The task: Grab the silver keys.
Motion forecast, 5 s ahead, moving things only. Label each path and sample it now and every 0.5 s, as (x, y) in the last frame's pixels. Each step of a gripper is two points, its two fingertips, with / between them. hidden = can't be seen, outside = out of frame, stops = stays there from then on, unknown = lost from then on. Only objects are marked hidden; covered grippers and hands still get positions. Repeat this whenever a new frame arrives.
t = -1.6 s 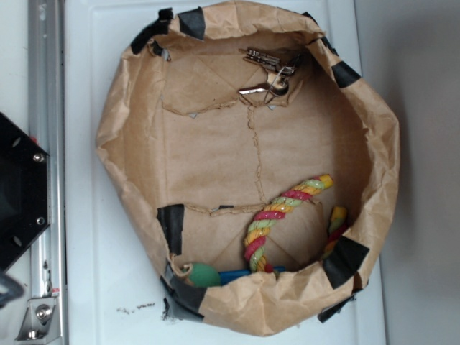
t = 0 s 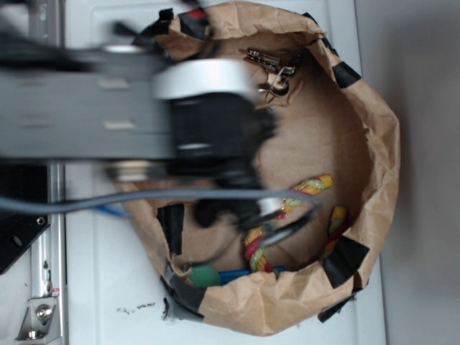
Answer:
robot's right gripper: (220, 156)/(252, 230) (287, 151)/(321, 220) (286, 150)/(321, 220) (246, 110)/(286, 169) (233, 107)/(273, 160) (248, 108)/(291, 158) (266, 117)/(306, 164) (274, 134)/(303, 169) (287, 144)/(299, 159) (287, 142)/(297, 155) (282, 122)/(305, 147)

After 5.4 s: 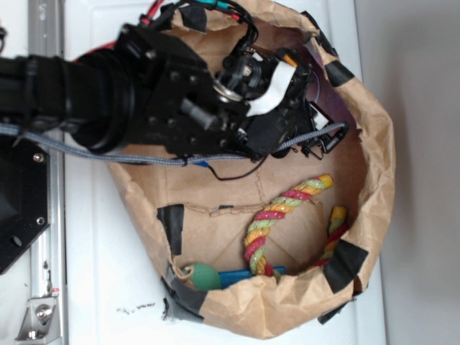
robot's right gripper: (280, 105)/(316, 145) (280, 108)/(320, 152) (279, 113)/(319, 157) (291, 124)/(328, 170) (292, 133)/(319, 162) (302, 139)/(315, 152) (306, 138)/(317, 150) (294, 144)/(304, 157) (251, 144)/(260, 161) (254, 156)/(261, 175) (225, 186)/(225, 207)

